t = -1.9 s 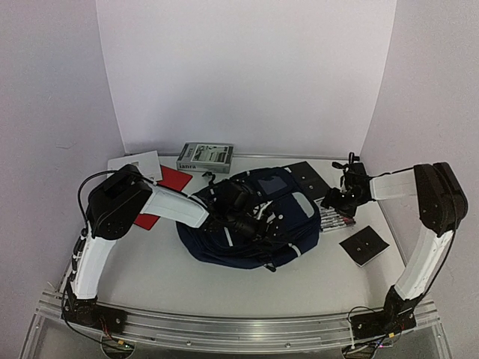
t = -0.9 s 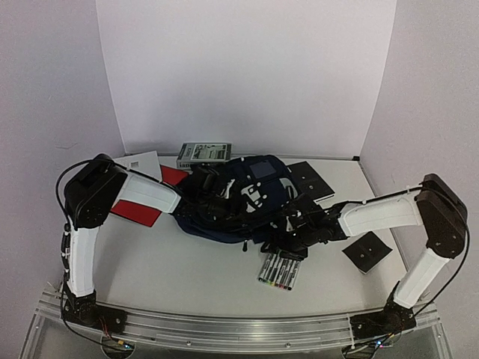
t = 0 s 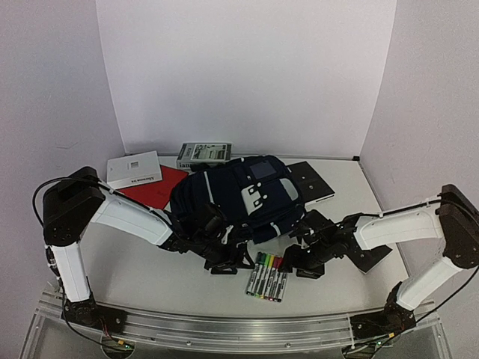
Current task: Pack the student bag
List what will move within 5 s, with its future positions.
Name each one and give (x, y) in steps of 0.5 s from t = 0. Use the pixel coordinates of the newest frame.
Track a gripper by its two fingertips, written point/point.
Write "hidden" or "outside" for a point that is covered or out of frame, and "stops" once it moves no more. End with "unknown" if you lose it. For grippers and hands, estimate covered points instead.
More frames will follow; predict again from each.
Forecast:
pack of colored markers: (268, 277) (266, 276) (263, 274) (261, 271) (257, 267) (246, 259) (236, 247) (236, 226) (236, 206) (237, 184) (231, 180)
left gripper: (238, 271)/(254, 266) (248, 276)/(263, 270) (245, 277)/(257, 271) (244, 271)/(255, 265) (242, 264)/(252, 258) (233, 245)/(242, 237) (223, 228)/(229, 221) (223, 218)/(227, 212) (222, 207)/(225, 203) (223, 194)/(225, 191) (222, 188)/(223, 185)
right gripper: (279, 269)/(296, 274) (271, 267)/(285, 273) (266, 265)/(280, 271) (264, 263)/(277, 270) (262, 260)/(274, 268) (253, 256)/(263, 264) (249, 251)/(256, 258) (250, 232)/(260, 244) (251, 214)/(265, 230) (246, 191)/(262, 210) (232, 181)/(239, 190)

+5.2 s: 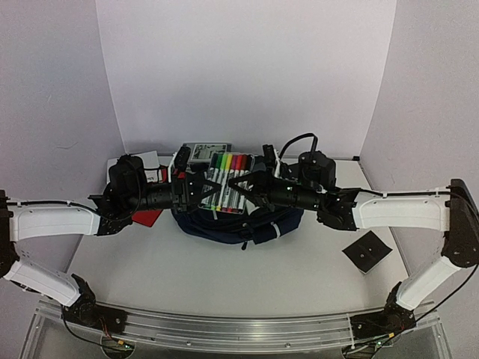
navy blue backpack: (237, 200) (237, 200) (237, 200) (237, 200) (238, 200) (241, 203) (243, 207) (237, 216) (237, 220) (248, 226) (257, 229)
pack of colored markers: (227, 182) (218, 188) (173, 184) (137, 182) (140, 186) (164, 191) (188, 197) (205, 208) (212, 212) (226, 224) hidden
left gripper: (220, 188)/(222, 185) (212, 187)/(213, 184) (169, 184)/(170, 181) (134, 182)/(135, 179) (136, 185)/(137, 183) (160, 190)/(161, 188) (182, 197)/(184, 194) (198, 207)/(200, 204) (200, 205)/(199, 195) (189, 199)/(189, 192) (184, 211)/(195, 199)
right gripper: (228, 182)/(231, 185) (221, 186)/(222, 189) (206, 197)/(210, 201) (194, 208)/(200, 212) (194, 213)/(199, 218) (205, 206)/(209, 210) (212, 202)/(216, 205) (205, 207)/(209, 210) (210, 215)/(215, 218) (237, 233)/(241, 237) (229, 229)/(233, 233)

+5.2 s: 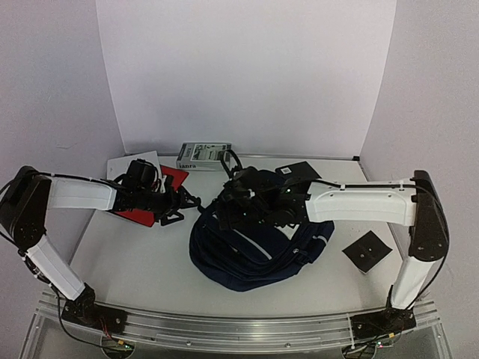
navy blue backpack: (259, 230) (259, 230) (259, 230) (250, 233) (244, 236) (246, 235) (257, 235) (262, 235) (261, 234) (255, 228) (251, 222)
large black notebook: (305, 183) (305, 183) (305, 183) (301, 180) (298, 177) stops
left gripper: (184, 218)/(199, 202) (192, 221)/(203, 208) (199, 225)/(207, 213) (199, 246)/(204, 233) (197, 256)/(203, 242) (200, 246)/(209, 232) (222, 250)/(230, 238) (215, 235)/(226, 226) (212, 216)/(221, 207) (209, 219)/(212, 215) (198, 225)/(202, 219)
right gripper: (219, 224)/(224, 227) (249, 216)/(255, 224) (279, 209)/(286, 222) (266, 198)/(271, 209) (259, 201)/(264, 210) (272, 223)/(282, 233) (279, 239)/(287, 248) (309, 236)/(315, 248) (307, 240)/(312, 248) (300, 234)/(303, 239) (296, 212)/(300, 218)

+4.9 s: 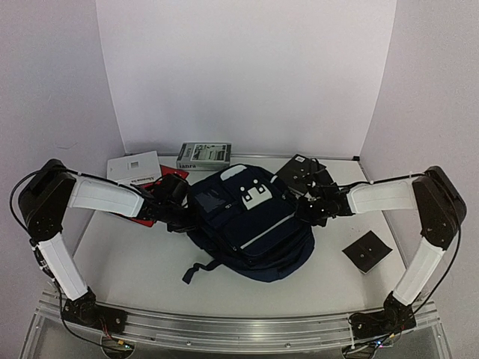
left gripper: (199, 227)/(201, 222) (196, 218)/(204, 206) (214, 230)/(223, 223) (233, 243)/(242, 240) (241, 249)/(250, 246) (247, 249)/(254, 247) (248, 251)/(254, 247) stops
right gripper: (295, 213)/(299, 218) (300, 205)/(306, 219) (301, 208)/(305, 218) stops

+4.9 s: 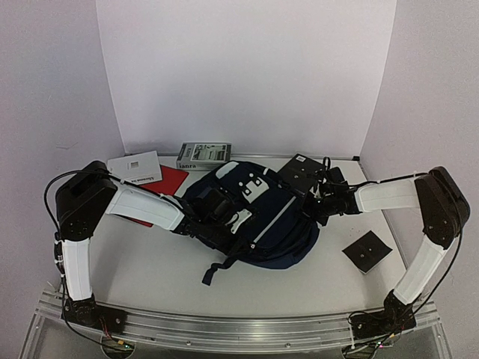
left gripper: (244, 253)/(250, 249) (254, 254)/(258, 251) (258, 254)/(262, 251) (256, 253)/(259, 250) (256, 252)/(259, 249) (257, 252)/(260, 249) (255, 248)/(259, 244) (242, 241)/(247, 235) (234, 238)/(237, 234) stops
right gripper: (302, 209)/(305, 214) (302, 209)/(305, 214) (302, 209)/(305, 214) (302, 209)/(305, 214) (302, 209)/(305, 213) (303, 208)/(306, 213) (305, 205)/(310, 213) (292, 217)/(300, 227) (264, 248)/(272, 254) (263, 254)/(269, 263) (260, 256)/(264, 264)

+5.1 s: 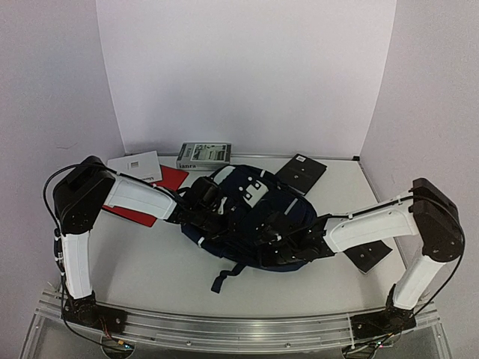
navy blue backpack: (253, 219) (253, 218) (246, 218) (240, 220) (241, 221) (241, 221) (246, 219) (252, 218) (253, 217) (255, 216) (249, 221)
left gripper: (237, 239)/(239, 235) (236, 238)/(239, 234) (229, 237)/(232, 234) (219, 229)/(228, 221) (242, 241)/(255, 235) (253, 240)/(266, 233) (258, 237)/(270, 228) (263, 233)/(275, 222) (273, 243)/(286, 234) (272, 247)/(277, 243) (250, 254)/(255, 251)
right gripper: (259, 257)/(263, 265) (260, 257)/(262, 262) (276, 241)/(279, 246) (281, 224)/(285, 229) (282, 224)/(286, 228) (282, 224)/(286, 228) (289, 221)/(292, 225) (295, 217)/(299, 222) (298, 216)/(302, 221) (299, 217)/(303, 222) (302, 214)/(306, 218)

